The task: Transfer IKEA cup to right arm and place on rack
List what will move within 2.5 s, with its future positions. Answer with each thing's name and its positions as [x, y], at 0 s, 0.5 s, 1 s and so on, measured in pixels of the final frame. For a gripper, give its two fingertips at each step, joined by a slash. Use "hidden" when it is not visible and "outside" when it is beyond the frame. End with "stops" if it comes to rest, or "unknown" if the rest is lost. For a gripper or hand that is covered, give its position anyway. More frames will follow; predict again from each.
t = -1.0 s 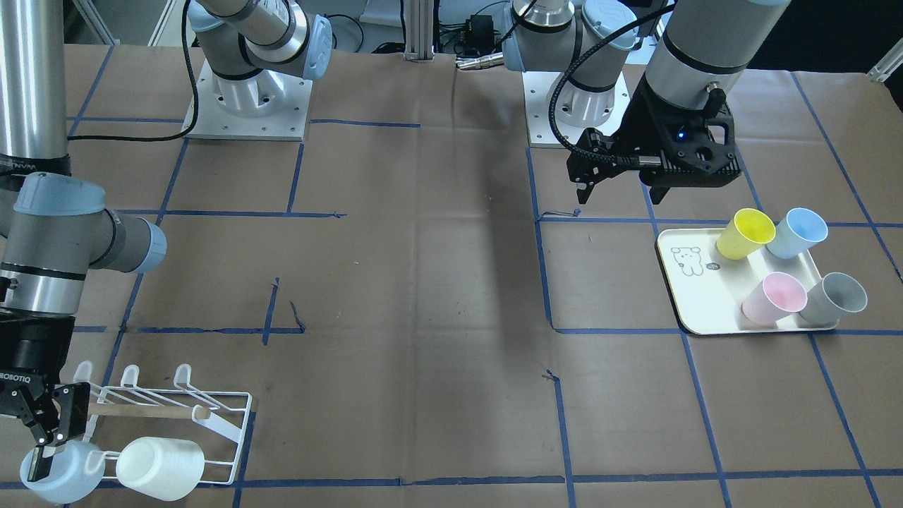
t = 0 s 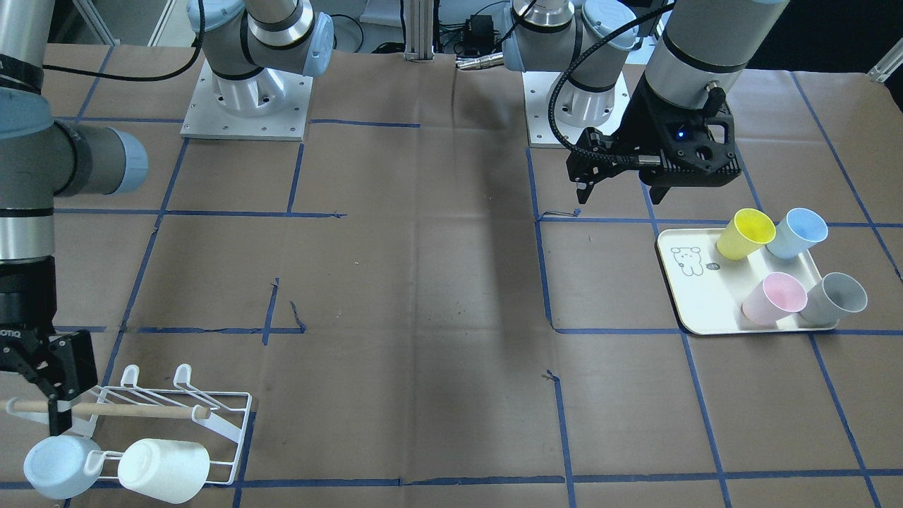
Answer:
robot's right gripper: [96, 410]/[14, 405] [212, 305]/[137, 308] [256, 216]/[187, 220] [256, 179]/[185, 180] [279, 182]/[210, 180] [278, 192]/[207, 190]

